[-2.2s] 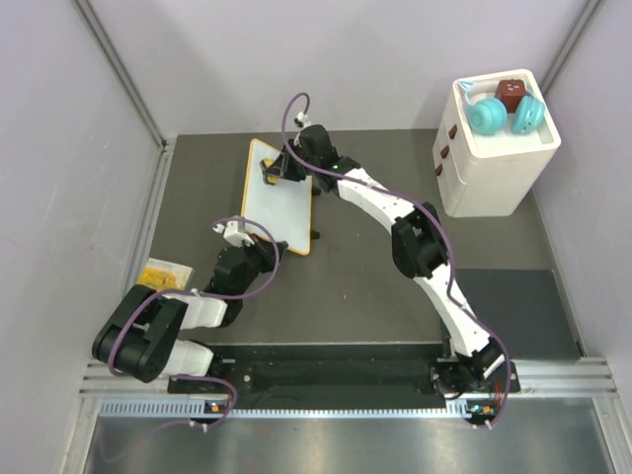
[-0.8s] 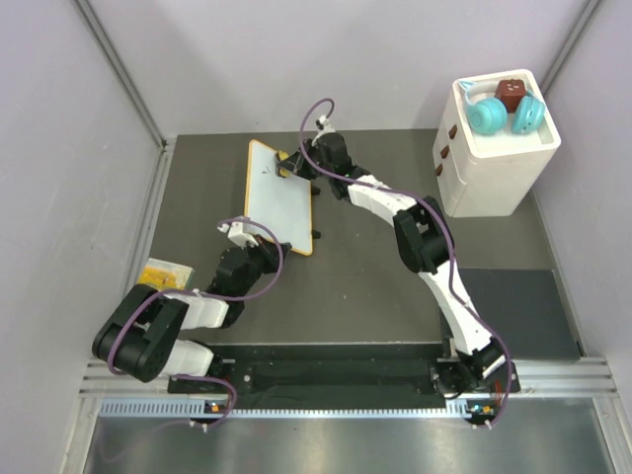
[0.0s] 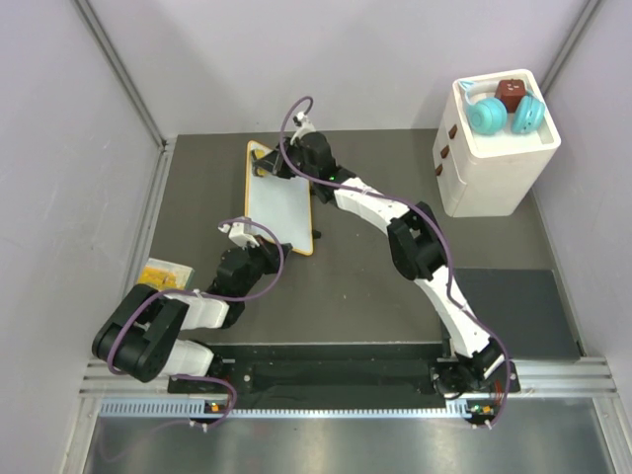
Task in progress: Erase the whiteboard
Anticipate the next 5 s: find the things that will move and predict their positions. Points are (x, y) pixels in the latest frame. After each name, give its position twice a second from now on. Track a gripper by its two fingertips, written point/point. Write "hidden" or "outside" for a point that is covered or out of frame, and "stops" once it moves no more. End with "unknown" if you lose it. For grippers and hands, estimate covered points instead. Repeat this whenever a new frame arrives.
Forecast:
yellow bone-shaped eraser: (259, 163) (261, 159) (272, 160) (291, 162) (308, 163) (302, 158) (300, 155) (299, 156) (279, 155) (266, 159) (269, 161)
robot's right gripper: (256, 164)/(258, 165) (258, 160)/(261, 160) (267, 163)/(270, 164) (291, 164)/(293, 165) (305, 165)/(307, 166) (293, 155)/(295, 156) (298, 157)/(300, 159) (297, 158)/(299, 159) (275, 156)/(277, 157) (261, 163)/(263, 163) (262, 161)/(264, 162)

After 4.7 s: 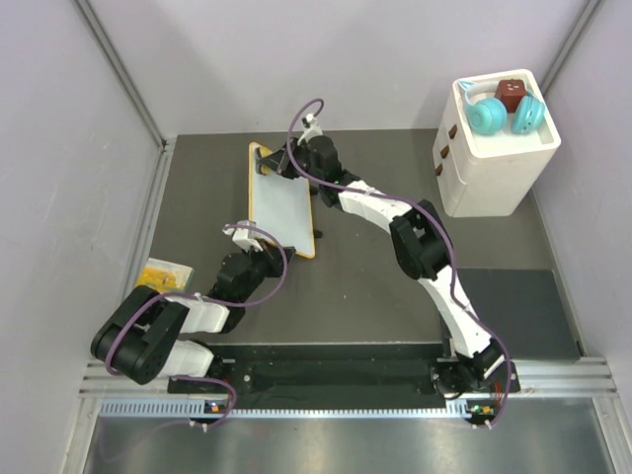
yellow bone-shaped eraser: (263, 161) (274, 161) (295, 183) (303, 192) (297, 179) (307, 195) (319, 214) (333, 222) (347, 242) (350, 248) (350, 248)
robot's right gripper: (261, 162)/(263, 163) (273, 163)/(275, 164) (297, 187)/(299, 188) (304, 200)/(306, 201) (292, 177)/(294, 178) (306, 195)/(308, 196) (318, 221)/(320, 222) (333, 218)/(336, 219) (350, 243)/(353, 244) (343, 244)/(358, 246) (343, 228)/(344, 228)

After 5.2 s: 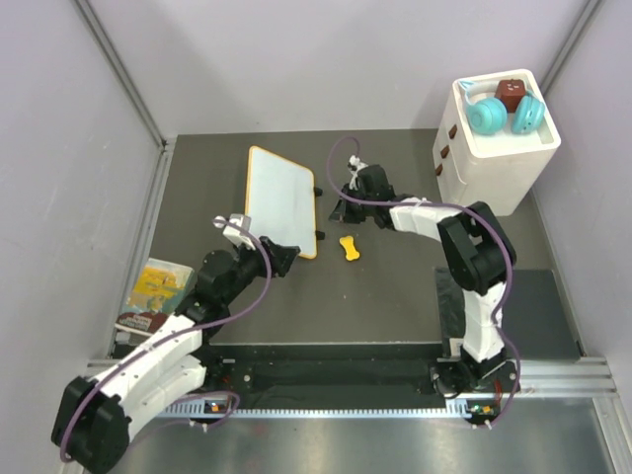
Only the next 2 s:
yellow-framed whiteboard: (281, 202) (276, 206) (268, 206) stops
robot's left gripper: (280, 245)/(297, 248) (269, 220)/(289, 221) (261, 225)/(283, 224) (257, 229)/(280, 228) (266, 234)/(293, 233)
robot's right gripper: (331, 217)/(332, 217) (318, 237)/(319, 237) (290, 243)/(291, 243) (315, 244)/(316, 244) (363, 217)/(390, 218)

